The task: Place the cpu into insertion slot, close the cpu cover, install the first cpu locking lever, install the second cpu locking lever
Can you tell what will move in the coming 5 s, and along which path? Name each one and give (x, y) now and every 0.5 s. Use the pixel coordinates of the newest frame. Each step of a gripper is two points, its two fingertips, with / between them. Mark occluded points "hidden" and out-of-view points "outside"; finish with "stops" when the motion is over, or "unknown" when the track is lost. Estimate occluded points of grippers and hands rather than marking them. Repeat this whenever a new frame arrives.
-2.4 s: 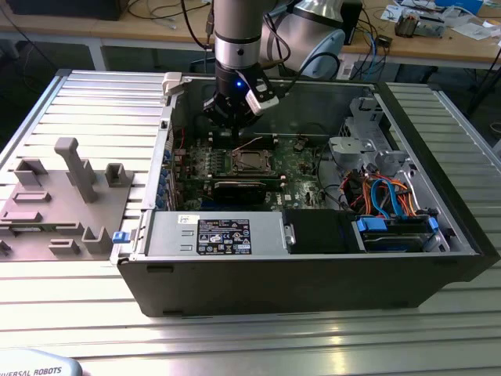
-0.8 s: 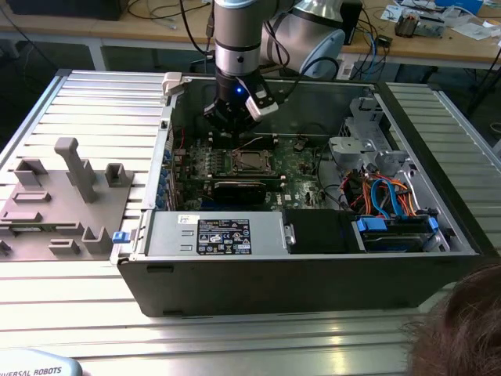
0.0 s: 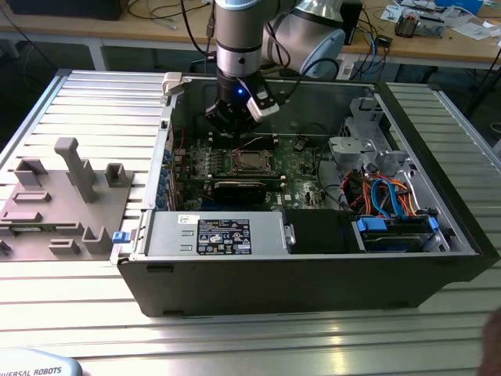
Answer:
gripper: (236, 146)/(235, 146) (237, 146)/(237, 146) (238, 146)/(238, 146) (239, 147)/(239, 147) (240, 147)/(240, 147) (242, 147)/(241, 147) (243, 147)/(243, 147) (244, 148)/(244, 148) (247, 148)/(246, 148) (249, 149)/(249, 149) (252, 150)/(252, 150)

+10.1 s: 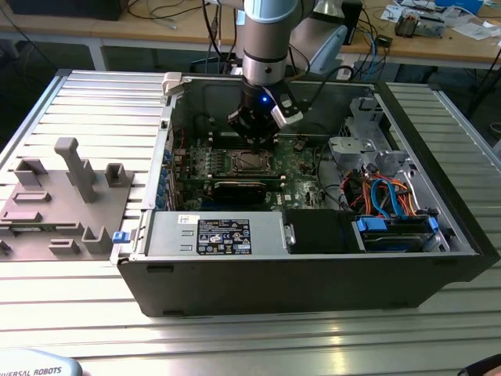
gripper: (255, 151)/(255, 151) (256, 151)/(256, 151) (257, 151)/(257, 151) (257, 150)/(257, 150) (259, 150)/(258, 150) (259, 148)/(259, 148) (260, 146)/(259, 146) (260, 150)/(260, 150) (261, 154)/(260, 154) (261, 158)/(261, 158) (262, 159)/(261, 159)

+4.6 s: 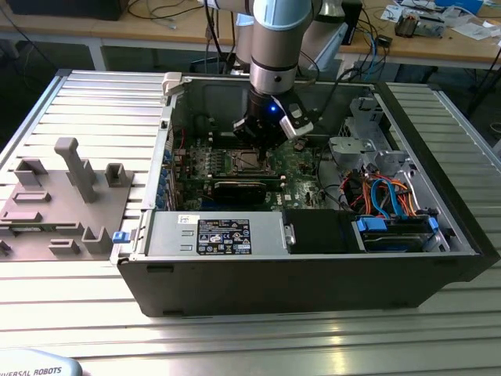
gripper: (261, 159)/(261, 159) (262, 158)/(262, 158) (262, 155)/(262, 155) (262, 154)/(262, 154) (263, 153)/(262, 153) (263, 152)/(262, 152) stops

